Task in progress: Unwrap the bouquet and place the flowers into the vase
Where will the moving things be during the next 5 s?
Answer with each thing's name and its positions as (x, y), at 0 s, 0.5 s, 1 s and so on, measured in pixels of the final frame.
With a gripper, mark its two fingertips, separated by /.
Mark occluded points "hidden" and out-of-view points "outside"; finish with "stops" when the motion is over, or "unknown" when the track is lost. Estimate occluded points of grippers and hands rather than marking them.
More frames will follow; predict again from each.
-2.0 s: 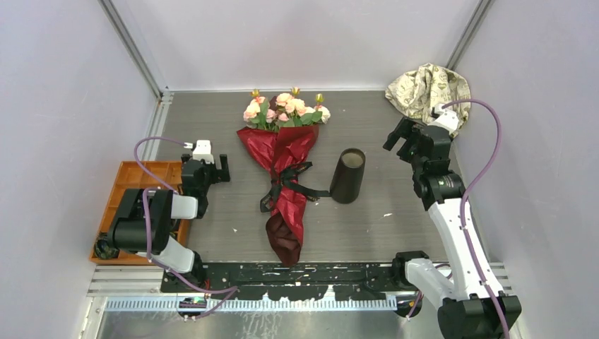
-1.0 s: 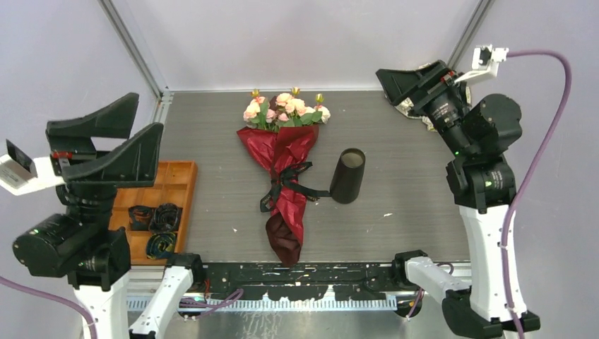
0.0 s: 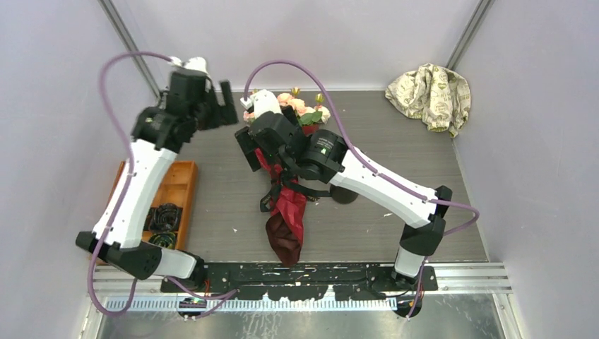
black ribbon: (288, 185) (288, 186) (288, 187) (288, 187) (288, 187) (287, 187) (286, 184) (286, 184) (286, 184) (288, 177) (290, 169)
left gripper: (206, 82)/(226, 81) (225, 102)/(240, 110) (244, 121)/(254, 139) (264, 141)/(268, 168) (266, 143)/(271, 169) (267, 144)/(274, 169) (268, 145)/(276, 169) (268, 144)/(275, 169) (268, 144)/(276, 168) (270, 140)/(279, 165) (267, 139)/(277, 164)
right gripper: (237, 134)/(255, 170) (249, 150)/(264, 178) (262, 167)/(273, 185) (275, 183)/(282, 193) (282, 179)/(289, 189) (289, 174)/(295, 184) (296, 169)/(300, 181) (288, 170)/(293, 181) (277, 170)/(284, 182) (297, 157)/(302, 166) (322, 135)/(326, 140)

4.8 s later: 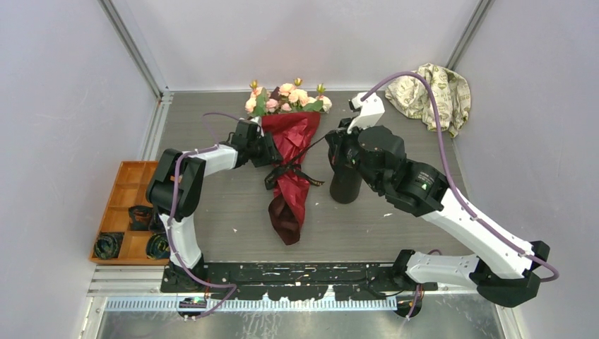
flower bouquet in red wrapping: (289, 155) (277, 157) (273, 160) (272, 160) (272, 158) (272, 157) (271, 157) (271, 160) (275, 167) (278, 166) (281, 167)
black ribbon: (293, 169) (283, 171) (278, 171) (279, 170) (283, 168) (285, 168) (285, 169) (285, 171) (288, 182) stops
left gripper: (271, 136)/(282, 160) (258, 145)/(267, 171) (234, 147)/(250, 171) (276, 168)/(280, 194) (297, 171)/(296, 196) (306, 164)/(300, 189) (308, 161)/(296, 186) (300, 162)/(289, 183) (283, 178)/(284, 193) (281, 175)/(286, 190) (280, 174)/(287, 189)
right gripper: (327, 136)/(330, 141) (314, 132)/(318, 137) (297, 123)/(303, 128) (294, 115)/(301, 120) (300, 118)/(306, 122) (304, 122)/(311, 125) (301, 122)/(308, 125) (300, 127)/(307, 132) (295, 142)/(308, 148) (290, 162)/(300, 170) (285, 172)/(294, 179)

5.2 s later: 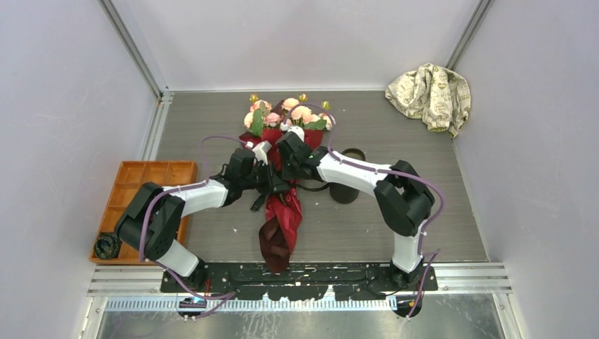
black ribbon: (285, 184) (285, 184) (276, 179) (262, 182) (264, 199) stops
left gripper: (280, 174)/(287, 189) (278, 176)/(285, 189) (236, 158)/(240, 167) (182, 158)/(182, 167) (214, 171)/(218, 187) (245, 176)/(254, 188) (258, 174)/(266, 188) (263, 175)/(271, 188) (265, 170)/(273, 183) (267, 168)/(274, 181) (274, 174)/(279, 188)
right gripper: (282, 171)/(291, 178) (280, 170)/(289, 178) (280, 170)/(289, 177) (280, 170)/(290, 176) (280, 173)/(289, 179) (271, 186)/(279, 195) (269, 180)/(277, 188) (278, 177)/(286, 184) stops

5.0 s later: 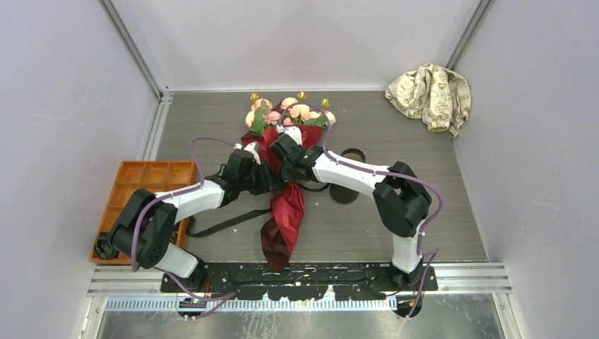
flower bouquet in red wrapping: (285, 168) (284, 161) (277, 159) stops
black ribbon: (266, 200) (264, 194) (260, 185) stops
left gripper: (274, 174)/(279, 188) (273, 168)/(278, 181) (257, 167)/(262, 179) (242, 164)/(249, 174) (239, 161)/(248, 170) (239, 163)/(248, 173) (243, 166)/(251, 175) (247, 163)/(255, 176) (250, 153)/(259, 166) (254, 150)/(263, 162) (263, 162)/(270, 171)
right gripper: (281, 175)/(289, 182) (284, 167)/(292, 173) (296, 163)/(304, 169) (296, 167)/(304, 174) (273, 171)/(281, 180) (263, 170)/(273, 177) (265, 170)/(274, 176) (268, 162)/(276, 169) (271, 165)/(279, 171) stops

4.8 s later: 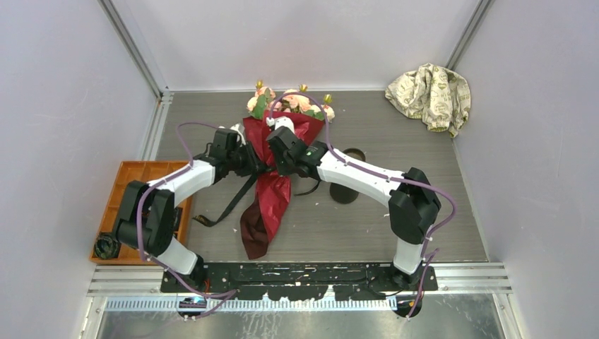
flower bouquet in red wrapping: (277, 156) (278, 157) (279, 157) (282, 157) (284, 157) (291, 169) (291, 169) (291, 169) (291, 169) (292, 168) (294, 165)
black ribbon: (259, 182) (259, 183) (260, 184) (264, 185) (277, 183) (276, 192) (276, 194) (276, 194) (276, 194) (280, 192) (284, 190)
left gripper: (261, 161)/(268, 170) (268, 164)/(274, 173) (270, 170)/(277, 179) (268, 171)/(275, 180) (267, 167)/(273, 176) (252, 156)/(263, 170) (250, 159)/(260, 172) (219, 159)/(221, 176) (199, 163)/(199, 180) (202, 166)/(203, 182) (210, 168)/(210, 182)
right gripper: (272, 167)/(281, 174) (275, 169)/(284, 175) (278, 169)/(286, 174) (281, 165)/(290, 170) (288, 159)/(296, 165) (286, 177)/(297, 182) (285, 189)/(295, 195) (272, 188)/(282, 194) (259, 191)/(270, 196) (263, 189)/(274, 194) (271, 183)/(282, 190)

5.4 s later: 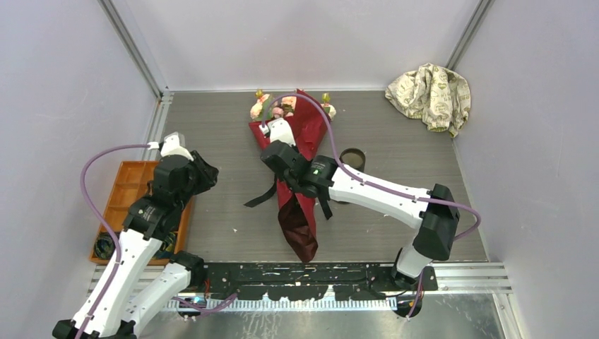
flower bouquet in red wrapping: (295, 163) (294, 168) (293, 170) stops
black ribbon: (288, 188) (283, 189) (280, 189) (293, 194) (293, 205) (287, 210) (287, 210) (287, 210) (294, 207) (302, 204) (308, 201)
left gripper: (217, 169)/(215, 183) (220, 170)/(218, 183) (224, 170)/(221, 183) (235, 169)/(228, 182) (243, 167)/(233, 181) (222, 155)/(215, 172) (202, 154)/(198, 174) (199, 158)/(195, 178) (210, 161)/(204, 180) (224, 164)/(216, 182) (234, 166)/(224, 183)
right gripper: (279, 178)/(289, 186) (273, 177)/(282, 185) (272, 175)/(282, 184) (297, 180)/(304, 190) (311, 190)/(318, 201) (282, 218)/(290, 228) (266, 228)/(276, 234) (269, 221)/(279, 227) (282, 208)/(291, 216) (297, 195)/(305, 204) (307, 185)/(314, 196)

